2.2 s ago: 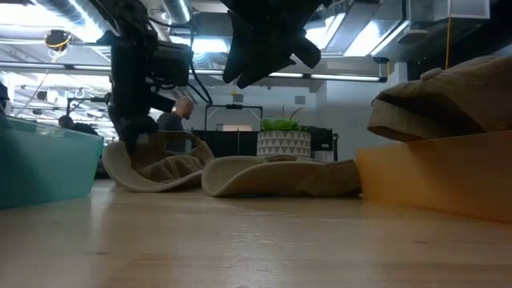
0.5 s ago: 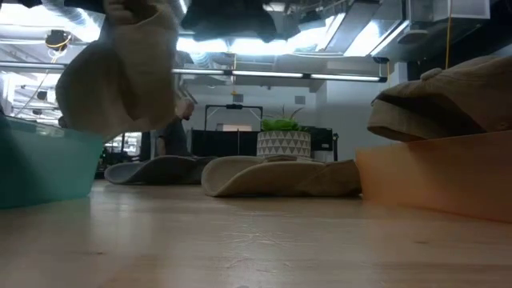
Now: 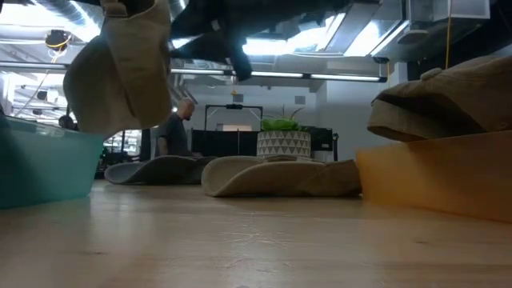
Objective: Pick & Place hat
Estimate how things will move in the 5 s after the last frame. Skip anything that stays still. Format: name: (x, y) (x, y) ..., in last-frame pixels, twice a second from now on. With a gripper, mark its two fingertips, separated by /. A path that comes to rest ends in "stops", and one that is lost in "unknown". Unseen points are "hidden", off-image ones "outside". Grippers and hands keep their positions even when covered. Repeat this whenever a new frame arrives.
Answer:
tan baseball cap: (120, 66) (126, 67) (118, 70) (117, 68) (116, 76) (119, 85) (142, 90) (164, 95) (180, 97) (193, 98) (182, 106)
robot's left gripper: (136, 9)/(136, 9) (135, 8)/(135, 8) (128, 25)/(127, 25) (133, 20)/(133, 20) (135, 14)/(135, 14) (127, 20)/(126, 20) (123, 10)/(118, 4) (135, 28)/(138, 10) (153, 53)/(163, 29) (158, 81)/(171, 64) (160, 70)/(160, 70)
robot's right gripper: (158, 26)/(167, 41) outside/(159, 27) (154, 16)/(169, 55) (151, 4)/(164, 45) (162, 35)/(175, 53) (193, 42)/(194, 43) (200, 22)/(200, 22) (191, 14)/(192, 14) (190, 12)/(190, 12) (188, 11)/(188, 11) (190, 25)/(191, 26)

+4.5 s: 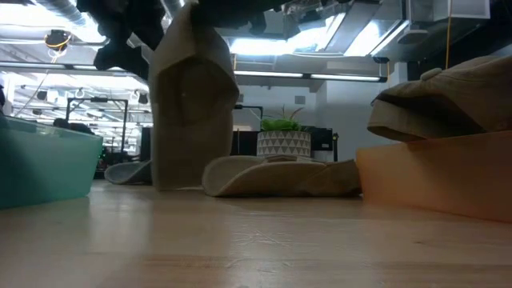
tan baseball cap: (193, 98) (182, 106) (170, 115) (142, 117) (141, 110) (140, 104) (135, 102) (136, 110) (137, 117) (148, 125) (145, 125)
robot's left gripper: (158, 81)/(171, 64) (160, 70)/(160, 70) (137, 78)/(137, 78) (128, 70)/(128, 70) (137, 54)/(137, 53) (129, 45)/(129, 45) (132, 43)/(132, 43) (122, 52)/(122, 52) (96, 55)/(95, 54) (123, 54)/(121, 44) (164, 56)/(161, 46)
robot's right gripper: (188, 11)/(188, 11) (190, 25)/(191, 26) (190, 48)/(192, 50) outside/(179, 15) (176, 23)/(187, 37) (183, 42)/(188, 54) (178, 46)/(181, 62) (183, 61)/(183, 62) (184, 66)/(184, 66) (192, 77)/(192, 77) (184, 64)/(184, 64)

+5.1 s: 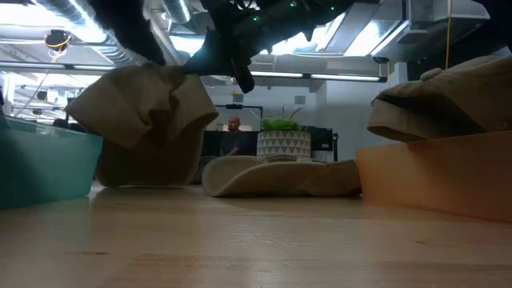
tan baseball cap: (144, 125) (151, 128) (146, 126) (145, 122) (137, 123) (134, 122) (144, 120) (154, 119) (168, 118) (197, 114) (270, 80)
robot's left gripper: (164, 64)/(161, 57) (163, 67)/(160, 65) (155, 73)/(151, 73) (153, 75)/(152, 75) (148, 77)/(148, 77) (157, 72)/(157, 72) (165, 68)/(166, 67) (171, 64)/(172, 64) (170, 65)/(170, 64) (164, 48)/(163, 43) (158, 38)/(156, 34)
robot's right gripper: (184, 64)/(184, 64) (184, 66)/(184, 66) (178, 56)/(179, 57) (176, 52)/(176, 52) (174, 50)/(178, 57) (166, 29)/(177, 44) (171, 38)/(185, 47) (185, 52)/(196, 56) (189, 59)/(189, 60) (212, 54)/(213, 54) (271, 7)/(271, 7)

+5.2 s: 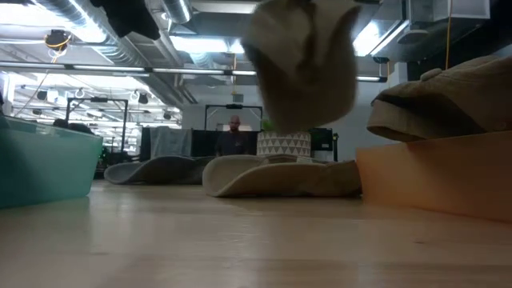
tan baseball cap: (302, 62) (362, 84) (413, 78) (440, 75) (454, 75) stops
tan baseball cap: (453, 102) (453, 102) (453, 102) (455, 106) (456, 111) (455, 115) stops
robot's right gripper: outside (363, 15)/(363, 15) (416, 15)/(416, 15) outside outside outside (447, 16)/(456, 24) outside/(434, 15) outside outside outside

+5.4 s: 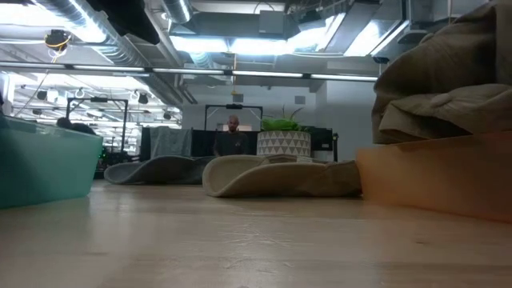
tan baseball cap: (451, 77) (450, 80) (449, 83) (448, 85) (448, 84) (448, 84) (456, 74) (454, 70) (450, 70) (437, 64) (434, 65)
tan baseball cap: (454, 115) (454, 115) (454, 114) (454, 114) (454, 114) (454, 114) (461, 107) (460, 105) (458, 102) (447, 97) (443, 95)
robot's right gripper: outside outside outside outside (412, 45)/(412, 45) (432, 98)/(432, 98) (485, 120)/(485, 120) outside outside outside (494, 34)/(494, 35)

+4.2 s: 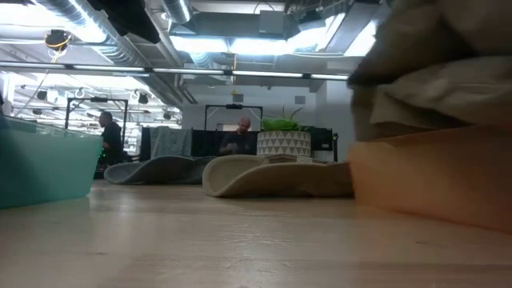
tan baseball cap: (439, 64) (436, 65) (433, 65) (433, 68) (442, 79) (455, 90) (456, 84) (451, 94) (445, 106) (444, 100) (444, 99)
robot's right gripper: outside outside outside outside outside outside outside outside outside (470, 43)/(469, 44) outside

